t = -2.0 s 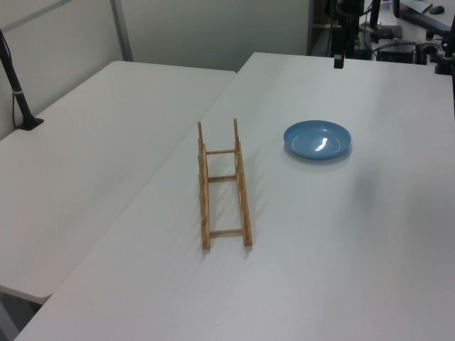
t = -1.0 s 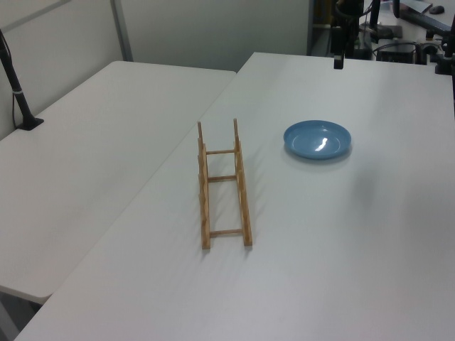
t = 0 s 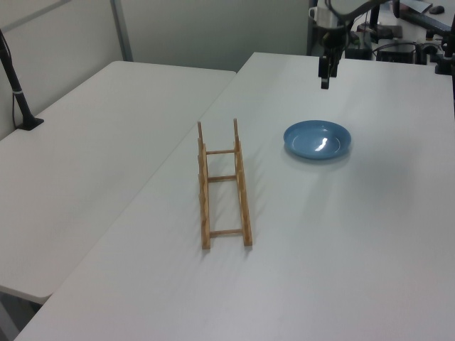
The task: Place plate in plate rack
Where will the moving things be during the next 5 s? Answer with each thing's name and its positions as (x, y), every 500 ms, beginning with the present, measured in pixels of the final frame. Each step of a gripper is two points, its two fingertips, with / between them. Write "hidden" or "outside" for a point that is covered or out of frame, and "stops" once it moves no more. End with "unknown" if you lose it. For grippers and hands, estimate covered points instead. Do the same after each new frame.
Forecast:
blue plate: (317, 139) (317, 139) (317, 139) (317, 139) (317, 138) (317, 138) (317, 138) (314, 136) (310, 131) (309, 119) (305, 96)
gripper: (333, 78)/(326, 89) (329, 105)/(325, 115) (328, 114)/(324, 123) (327, 118)/(324, 124) (326, 120)/(324, 124) (325, 121)/(324, 122) (325, 121)/(324, 122) (322, 118)/(322, 119) (319, 108)/(318, 109) (319, 98)/(319, 98) (316, 74)/(316, 75)

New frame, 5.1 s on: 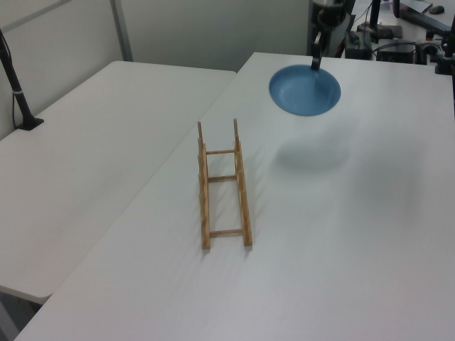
blue plate: (304, 90) (288, 61) (258, 55) (243, 71) (231, 92) (229, 97) (239, 107) (246, 108) (245, 109) (243, 116) (237, 125)
gripper: (315, 68)/(315, 69) (300, 37)/(299, 37) (272, 27)/(271, 28) (256, 43)/(255, 45) (245, 55)/(244, 57) (241, 57)/(240, 59) (246, 65)/(246, 67) (251, 64)/(251, 66) (253, 61)/(253, 63) (247, 77)/(247, 79) (242, 81)/(242, 83)

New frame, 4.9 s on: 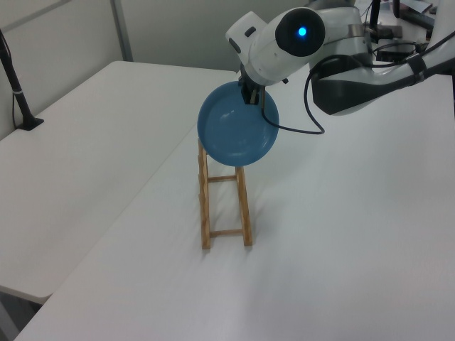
blue plate: (238, 124) (233, 128) (228, 137) (223, 144) (227, 148) (231, 157) stops
gripper: (242, 81)/(242, 83) (238, 86)/(238, 88) (233, 95)/(233, 97) (228, 102)/(228, 104) (228, 102)/(227, 111) (230, 89)/(227, 122) (230, 90)/(226, 125) (230, 108)/(220, 146) (249, 96)/(229, 122) (280, 76)/(259, 91) (310, 54)/(294, 67)

